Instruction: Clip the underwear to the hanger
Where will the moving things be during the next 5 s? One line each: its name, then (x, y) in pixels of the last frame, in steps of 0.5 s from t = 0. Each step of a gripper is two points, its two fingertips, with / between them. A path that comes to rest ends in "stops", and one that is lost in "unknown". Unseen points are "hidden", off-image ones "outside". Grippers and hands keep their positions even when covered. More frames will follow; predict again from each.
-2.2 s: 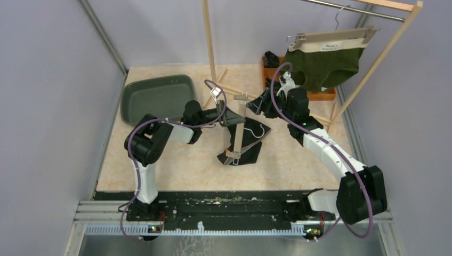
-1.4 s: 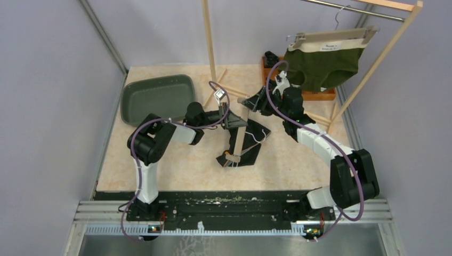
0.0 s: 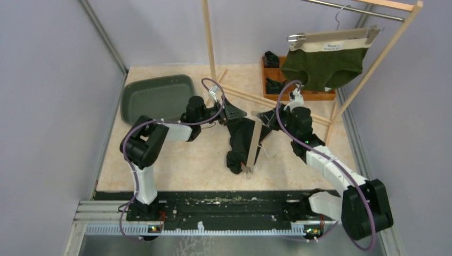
wooden clip hanger: (254, 143) (258, 152) stops
black underwear: (244, 143) (245, 147) (245, 147) (245, 146) (241, 146) (231, 146) stops
robot's left gripper: (242, 119)/(247, 115) (244, 119)/(256, 117) (240, 120)/(254, 121) (242, 118)/(246, 119) (229, 121)/(229, 121) (201, 125)/(218, 122) (227, 111)/(241, 115) (227, 113)/(242, 119) (226, 119)/(239, 125) (228, 120)/(239, 127) (235, 125)/(235, 125)
robot's right gripper: (260, 114)/(261, 115) (271, 125)/(272, 125) (273, 125)/(274, 126) (274, 125)/(275, 126) (273, 126)/(274, 127) stops

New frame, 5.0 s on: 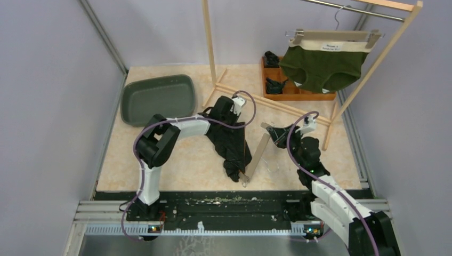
robot's left gripper: (235, 125)/(235, 125) (235, 115)/(235, 115) (234, 120)/(234, 120) (230, 116)/(240, 123) (235, 120)/(245, 128) (241, 128)/(243, 129) (239, 122)/(239, 122) (243, 122)/(243, 122) stops
robot's right gripper: (270, 128)/(271, 128) (268, 129)/(269, 129) (260, 127)/(261, 127) (259, 128)/(260, 128) (259, 128)/(260, 128) (259, 127)/(260, 128) (259, 128)/(260, 128) (256, 127)/(258, 127) (255, 127)/(256, 127) stops

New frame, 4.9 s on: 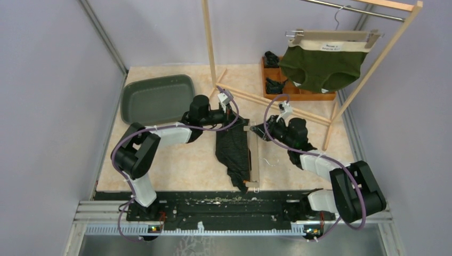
wooden clip hanger: (254, 157) (254, 157) (254, 157) (254, 154) (252, 149) (249, 144) stops
black underwear: (234, 150) (234, 151) (234, 151) (233, 150) (232, 146) (230, 144) stops
robot's left gripper: (245, 121)/(245, 121) (245, 122)/(245, 122) (245, 121)/(245, 121) (245, 120)/(245, 120) (238, 113)/(238, 113) (224, 95)/(236, 99) (237, 121)/(254, 120) (242, 140)/(258, 137) (241, 139)/(254, 135) (241, 142)/(249, 139) (246, 135)/(246, 135)
robot's right gripper: (252, 127)/(253, 127) (251, 127)/(252, 127) (251, 127)/(253, 127) (248, 126)/(259, 125) (252, 131)/(265, 129) (254, 141)/(267, 140) (265, 141)/(280, 143) (269, 145)/(284, 147) (270, 145)/(285, 147) (270, 148)/(285, 150) (264, 151)/(279, 152)

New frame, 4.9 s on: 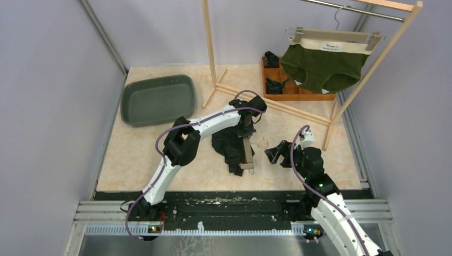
wooden clip hanger: (247, 144) (245, 136) (246, 136) (246, 136) (246, 136) (247, 135) (247, 134) (247, 134) (246, 135) (245, 134) (243, 132)
black underwear: (229, 142) (228, 136) (228, 136) (228, 136) (228, 136) (229, 135) (230, 134) (230, 134) (229, 134) (228, 133) (227, 128)
robot's left gripper: (245, 137)/(246, 137) (238, 123)/(238, 123) (240, 118)/(258, 114) (232, 126)/(246, 121) (232, 130)/(246, 126) (234, 128)/(248, 125) (234, 126)/(249, 124) (238, 124)/(252, 123) (239, 126)/(248, 126) (239, 124)/(247, 126) (240, 117)/(254, 122)
robot's right gripper: (266, 150)/(281, 152) (255, 148)/(268, 147) (254, 145)/(266, 143) (256, 143)/(268, 142) (256, 144)/(269, 142) (257, 144)/(269, 143) stops

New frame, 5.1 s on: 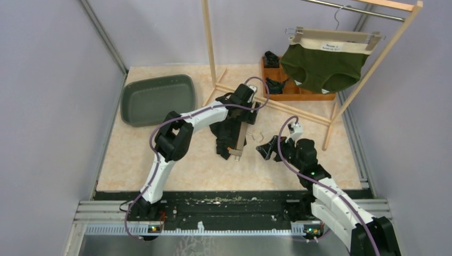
wooden clip hanger: (243, 132) (241, 135) (239, 135) (237, 133) (241, 129) (241, 128) (243, 128) (244, 127) (244, 121) (244, 112) (244, 73)
black underwear: (227, 127) (226, 130) (224, 131) (223, 129) (225, 125) (225, 124) (226, 124) (227, 123) (229, 119) (231, 113) (234, 74)
robot's left gripper: (240, 117)/(254, 122) (237, 122)/(247, 125) (237, 120)/(241, 121) (237, 119)/(241, 120) (243, 111)/(248, 112) (243, 111)/(248, 112) (246, 112)/(251, 112) (247, 110)/(252, 111) (246, 109)/(251, 109) (223, 95)/(242, 92) (189, 92)/(209, 87)
robot's right gripper: (257, 147)/(270, 146) (257, 148)/(270, 147) (257, 149)/(270, 148) (257, 148)/(269, 148) (247, 147)/(257, 146) (242, 142)/(251, 142) (238, 137)/(247, 137) (236, 136)/(244, 136) (240, 136)/(241, 136) (242, 128)/(243, 127) (245, 90)/(246, 89)

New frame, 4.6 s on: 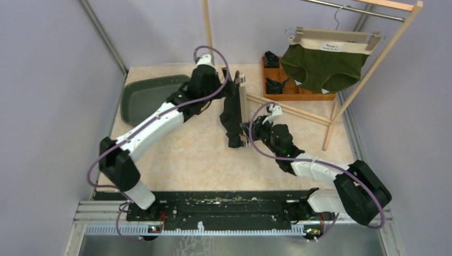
wooden clip hanger: (244, 110) (244, 63) (253, 20) (258, 12) (258, 16) (263, 12) (265, 7) stops
black underwear: (232, 112) (234, 64) (242, 27) (248, 24) (250, 29) (255, 25) (256, 20) (257, 18) (257, 19) (257, 25) (260, 41)
robot's left gripper: (215, 89)/(234, 86) (188, 93)/(208, 89) (193, 100)/(213, 97) (193, 101)/(213, 98) stops
robot's right gripper: (242, 123)/(244, 123) (245, 79)/(247, 79) (252, 31)/(254, 31) (257, 28)/(258, 28) (256, 39)/(257, 39) (261, 27)/(263, 27) (261, 18)/(262, 18) (261, 22)/(263, 22) (262, 20)/(264, 20) (261, 17)/(264, 18) (261, 16)/(264, 16)

